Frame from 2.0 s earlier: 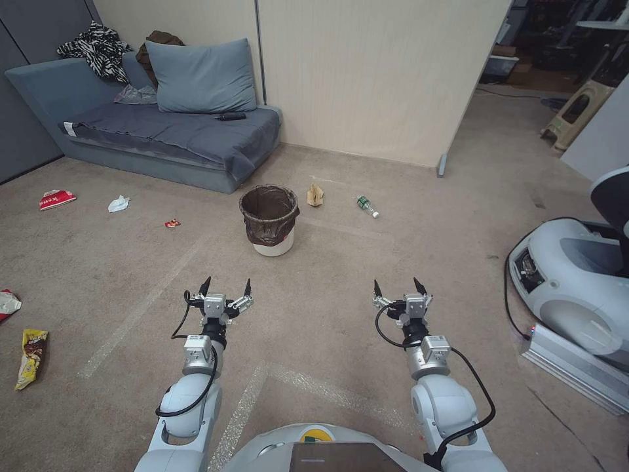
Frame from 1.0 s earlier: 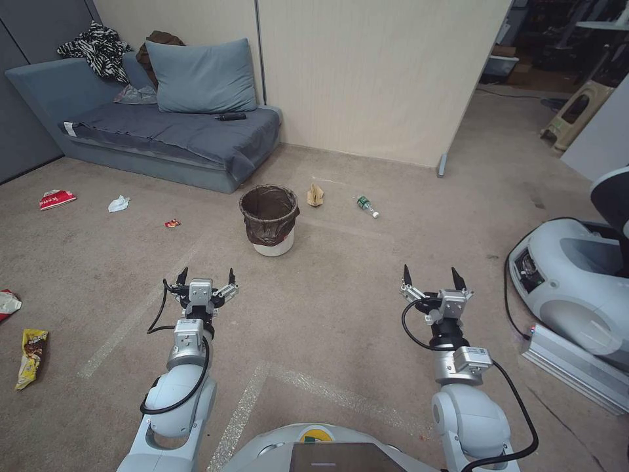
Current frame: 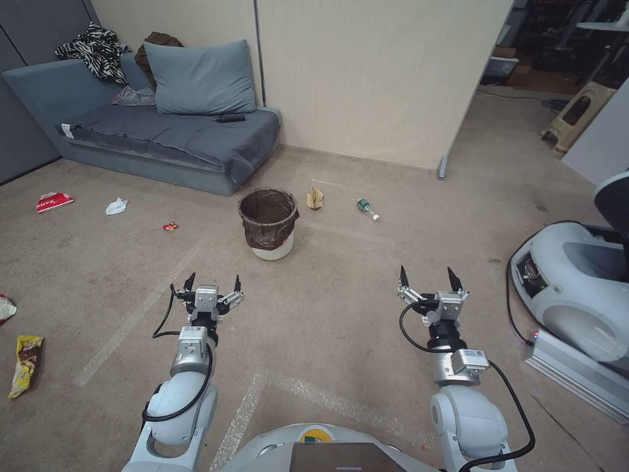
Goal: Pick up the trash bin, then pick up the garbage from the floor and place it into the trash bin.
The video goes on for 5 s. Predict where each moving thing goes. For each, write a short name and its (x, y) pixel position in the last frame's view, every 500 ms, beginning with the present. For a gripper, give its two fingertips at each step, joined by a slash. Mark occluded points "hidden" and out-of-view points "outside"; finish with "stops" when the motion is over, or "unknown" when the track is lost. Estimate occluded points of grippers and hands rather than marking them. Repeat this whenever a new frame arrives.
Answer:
trash bin with dark liner: (268, 223) (264, 249) (259, 283) (257, 307) stops
plastic bottle with green label: (367, 208) (373, 227) (380, 251) (384, 266) stops
crumpled brown paper bag: (314, 199) (316, 215) (317, 236) (318, 249) stops
robot's left gripper: (197, 273)/(240, 274) (198, 272)/(240, 275) (199, 273)/(241, 275) (198, 273)/(240, 275) (195, 275)/(238, 276) (191, 302)/(231, 289) (217, 316)/(250, 301) (211, 318)/(244, 302) (215, 317)/(236, 306) (226, 318)/(228, 317) (227, 322)/(228, 322)

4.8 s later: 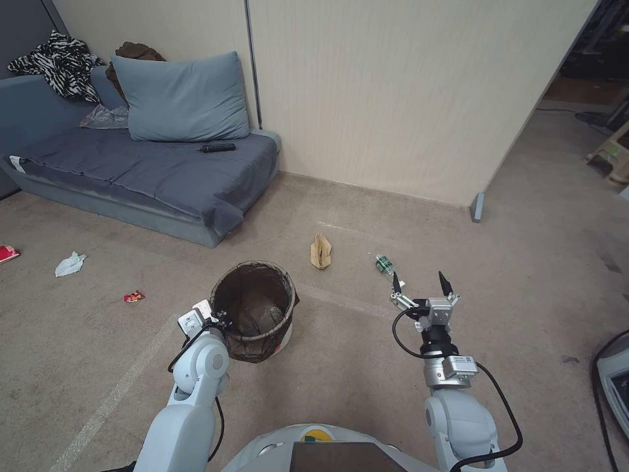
trash bin with dark liner: (255, 312) (260, 305) (266, 299) stops
plastic bottle with green label: (387, 268) (386, 268) (386, 268) (385, 267) (385, 267) (389, 279) (395, 300) (400, 318) (402, 324) stops
crumpled brown paper bag: (320, 253) (319, 252) (318, 251) (317, 251) (317, 251) (319, 261) (321, 278) (322, 293) stops
robot's left gripper: (227, 322)/(228, 321) (227, 322)/(228, 321) (230, 294)/(230, 294) (226, 282)/(227, 282) stops
robot's right gripper: (437, 273)/(394, 273) (438, 272)/(395, 271) (440, 265)/(396, 265) (443, 264)/(398, 263) (442, 265)/(398, 264) (442, 265)/(398, 264) (440, 267)/(396, 266) (439, 266)/(395, 265) (443, 267)/(399, 266) (429, 276)/(391, 281) (417, 290)/(386, 298)

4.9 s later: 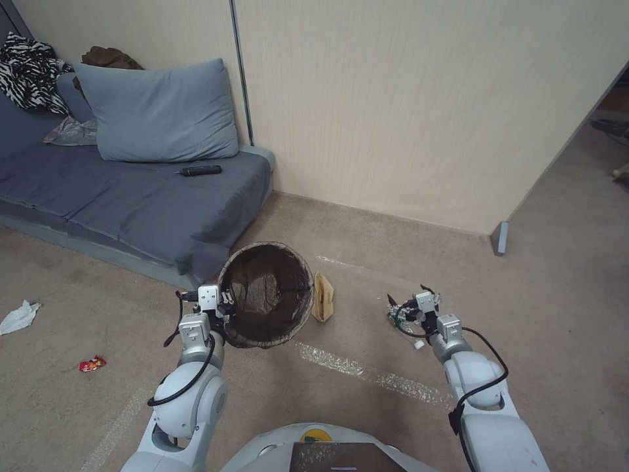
trash bin with dark liner: (265, 295) (266, 296) (266, 297) (267, 298) (267, 299) (266, 299) (266, 299) (270, 301) (277, 304) (284, 307) (290, 310)
plastic bottle with green label: (402, 324) (402, 324) (402, 324) (402, 324) (401, 323) (400, 322) (398, 322) (395, 304) (367, 292) (333, 283) (305, 276)
robot's left gripper: (225, 280)/(226, 280) (227, 280)/(227, 280) (226, 281)/(227, 281) (226, 283)/(227, 283) (226, 283)/(227, 283) (226, 284)/(227, 283) (226, 284)/(227, 284) (229, 286)/(230, 285) (237, 290)/(238, 290) (246, 292)/(247, 292) (250, 292)/(251, 292)
robot's right gripper: (419, 286)/(387, 295) (416, 302)/(387, 310) (418, 312)/(390, 320) (413, 308)/(386, 315) (409, 313)/(383, 320) (404, 325)/(390, 329) (403, 326)/(394, 329) (399, 306)/(391, 308) (386, 277)/(376, 280) (335, 258)/(325, 264) (310, 272)/(300, 279)

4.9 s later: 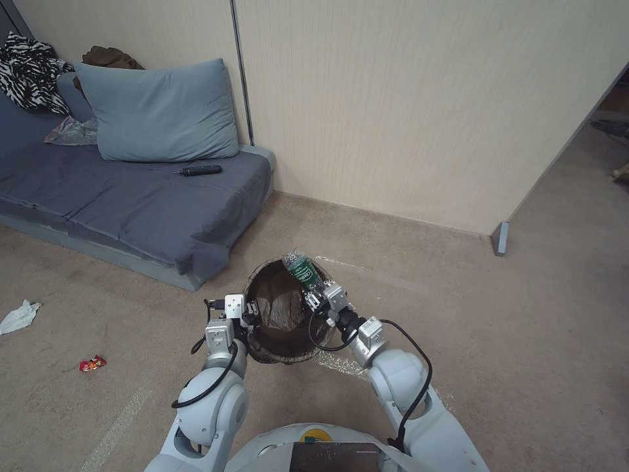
trash bin with dark liner: (289, 310) (295, 310) (301, 311) (300, 311) (292, 308) (281, 301) (278, 295) stops
plastic bottle with green label: (306, 275) (303, 281) (300, 286) (286, 313) (273, 314) (262, 305) (260, 297) stops
robot's left gripper: (249, 292)/(250, 292) (258, 294)/(259, 294) (262, 295)/(263, 295) (261, 295)/(262, 295) (255, 293)/(256, 293) (240, 283)/(241, 283) stops
robot's right gripper: (313, 271)/(303, 278) (303, 280)/(293, 287) (305, 284)/(289, 296) (315, 281)/(285, 303) (319, 272)/(287, 293) (375, 241)/(334, 254) (430, 257)/(387, 256) (423, 277)/(383, 275) stops

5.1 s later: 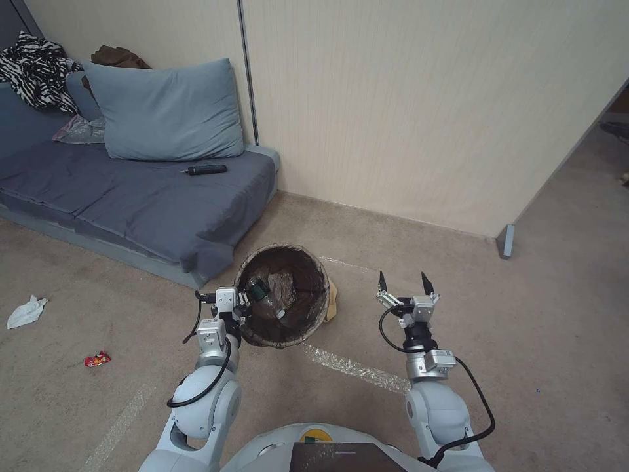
trash bin with dark liner: (281, 296) (281, 296) (281, 294) (280, 290) (279, 289) (280, 289) (280, 286) (279, 284) stops
plastic bottle with green label: (264, 297) (264, 296) (263, 293) (262, 289) (261, 288) (262, 287) (262, 285) (262, 283) stops
crumpled brown paper bag: (325, 298) (332, 299) (333, 299) (333, 299) (334, 304) (335, 312) stops
robot's left gripper: (243, 279)/(244, 279) (243, 279)/(244, 279) (243, 277)/(244, 277) (242, 275)/(243, 275) (240, 273)/(241, 273) (241, 274)/(242, 274) (241, 272)/(242, 272) (240, 269)/(241, 269) stops
robot's right gripper: (420, 273)/(381, 272) (420, 273)/(381, 272) (420, 273)/(381, 272) (419, 273)/(380, 272) (417, 272)/(378, 272) (415, 270)/(376, 271) (390, 272)/(355, 274) (350, 286)/(322, 290) (342, 289)/(315, 293) (338, 296)/(313, 301) (342, 307)/(317, 312)

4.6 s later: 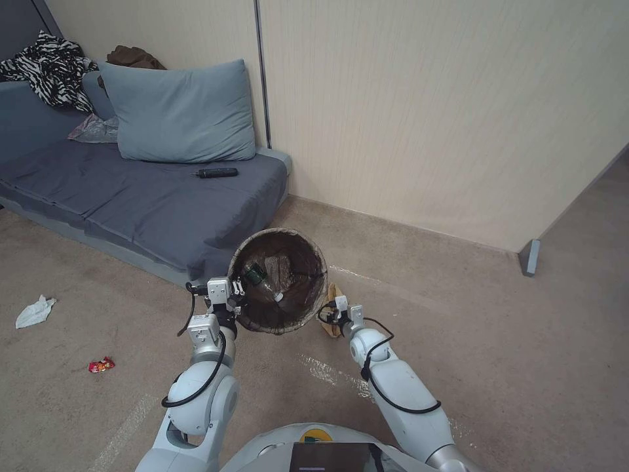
crumpled brown paper bag: (335, 312) (335, 312) (337, 311) (343, 302) (351, 291) (353, 274) (334, 232) (268, 258) (268, 269) (271, 274) (274, 278)
robot's right gripper: (338, 298)/(313, 303) (342, 308)/(319, 313) (337, 311)/(326, 313) (333, 313)/(333, 313) (335, 313)/(335, 313) (355, 283)/(355, 283) (331, 236)/(331, 236) (270, 265)/(270, 266) (269, 278)/(269, 278) (280, 274)/(265, 283) (291, 271)/(260, 292)

